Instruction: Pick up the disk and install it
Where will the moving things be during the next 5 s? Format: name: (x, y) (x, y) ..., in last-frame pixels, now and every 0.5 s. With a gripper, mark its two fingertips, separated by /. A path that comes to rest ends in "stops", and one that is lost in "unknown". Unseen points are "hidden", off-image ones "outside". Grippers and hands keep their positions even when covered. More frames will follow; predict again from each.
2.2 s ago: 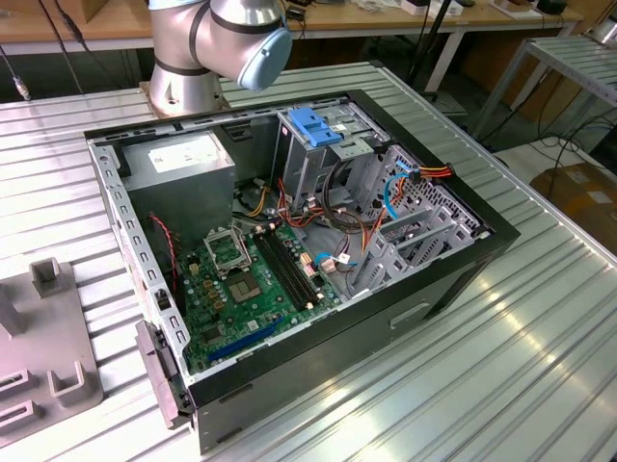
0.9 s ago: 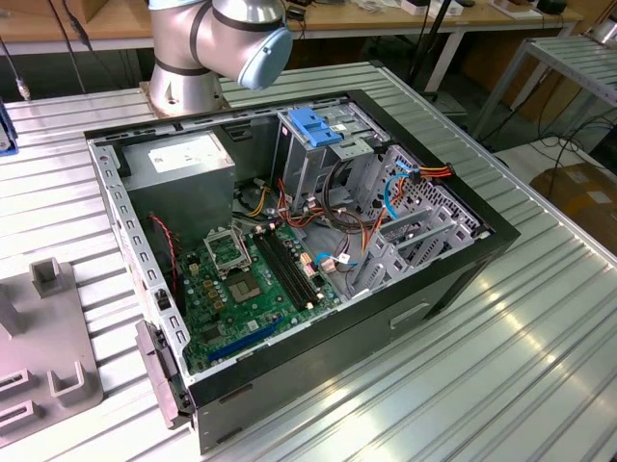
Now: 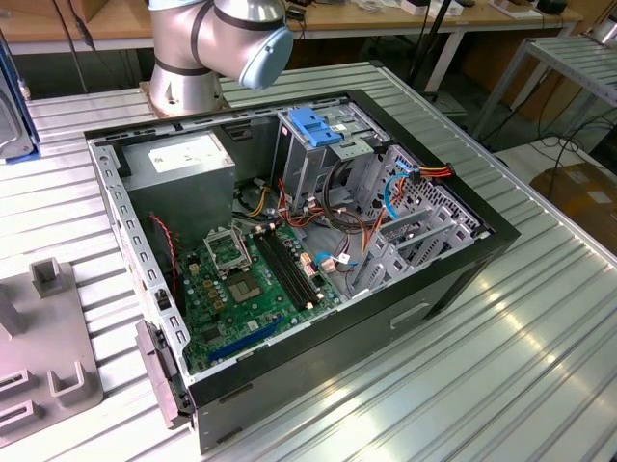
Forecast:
hard disk in blue caddy: (14, 108) (21, 96) (30, 85) (44, 80) (55, 77) (66, 76) (87, 74) (109, 72) (130, 70) (144, 70) (162, 72)
gripper: outside outside outside outside outside (8, 26)/(12, 43) (37, 24)/(42, 41) (64, 23)/(70, 39) (90, 22)/(97, 38) (106, 24)/(114, 40) (121, 33)/(129, 49)

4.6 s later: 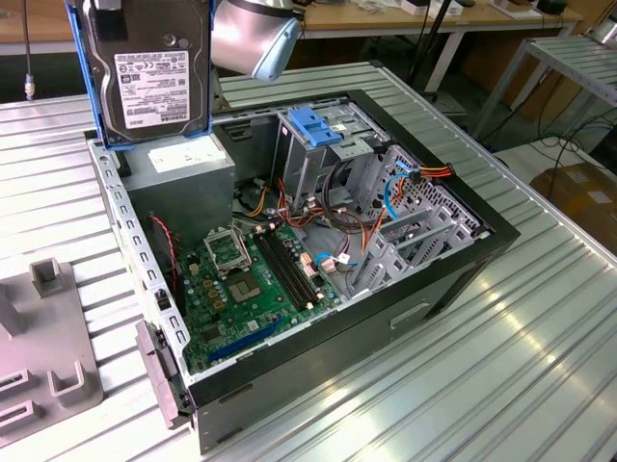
hard disk in blue caddy: (147, 70) (166, 73) (187, 74) (210, 73) (213, 73) (216, 73) (219, 72) (222, 72) (223, 74) stops
gripper: (109, 26)/(117, 42) (124, 34)/(132, 50) (153, 35)/(162, 51) (177, 35)/(187, 50) (186, 35)/(196, 50) (186, 35)/(197, 50) (188, 35)/(199, 50) (188, 35)/(199, 50) (190, 37)/(200, 52) stops

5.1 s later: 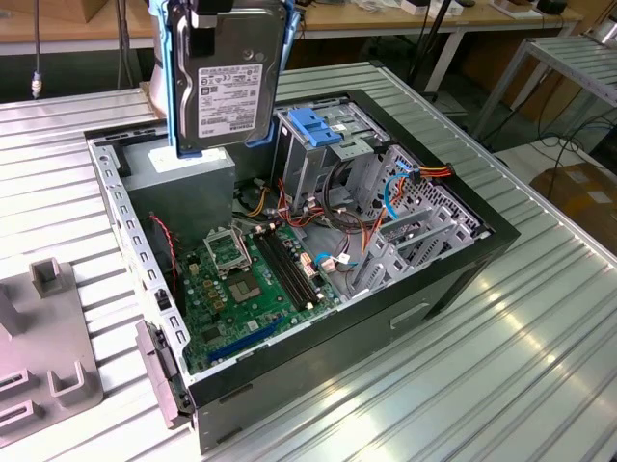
hard disk in blue caddy: (227, 77) (230, 80) (234, 83) (238, 85) (241, 88) (247, 92) (255, 94) (266, 93) (274, 91) (282, 90) (288, 90)
gripper: (193, 40)/(204, 55) (195, 40)/(206, 56) (199, 40)/(210, 56) (203, 44)/(214, 60) (208, 50)/(220, 67) (213, 57)/(225, 73) (221, 57)/(234, 74) (234, 56)/(247, 73) (243, 56)/(257, 72) (251, 55)/(265, 71) (257, 55)/(271, 71)

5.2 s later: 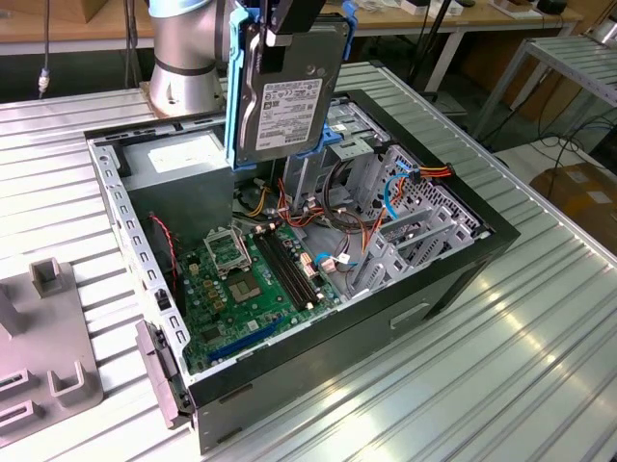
hard disk in blue caddy: (289, 90) (292, 94) (295, 97) (298, 100) (302, 104) (305, 108) (309, 111) (312, 114) (316, 117) (324, 116) (333, 115)
gripper: (258, 55)/(272, 71) (262, 58)/(275, 74) (264, 61)/(279, 78) (268, 64)/(282, 81) (271, 68)/(286, 85) (275, 71)/(290, 89) (280, 77)/(295, 95) (282, 79)/(298, 97) (286, 81)/(302, 99) (295, 80)/(311, 97) (305, 78)/(321, 96)

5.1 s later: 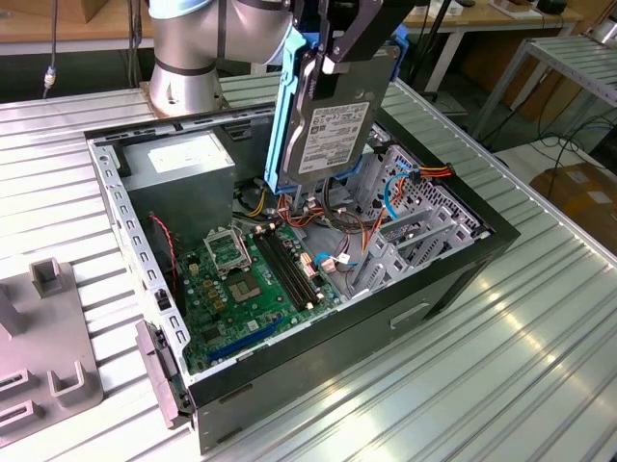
hard disk in blue caddy: (335, 115) (339, 118) (344, 121) (352, 122) (359, 123) (367, 124) (375, 128) (384, 136) (390, 142) (394, 145) (398, 148)
gripper: (307, 78)/(323, 96) (311, 81)/(327, 99) (315, 85)/(332, 104) (323, 87)/(339, 105) (336, 85)/(353, 103) (343, 86)/(360, 104) (350, 91)/(368, 109) (359, 98)/(377, 117) (369, 107)/(388, 127) (376, 113)/(395, 132) (380, 115)/(399, 135)

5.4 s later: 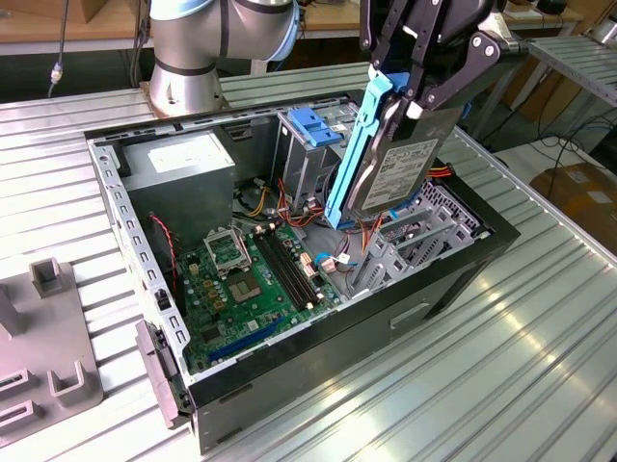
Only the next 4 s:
hard disk in blue caddy: (401, 151) (403, 153) (406, 154) (407, 155) (408, 155) (414, 154) (422, 153) (432, 152) (442, 150)
gripper: (380, 115)/(399, 135) (380, 116)/(400, 135) (385, 119)/(405, 139) (386, 120)/(406, 140) (386, 120)/(406, 140) (392, 119)/(412, 138) (403, 117)/(423, 137) (418, 118)/(438, 136) (428, 118)/(448, 136)

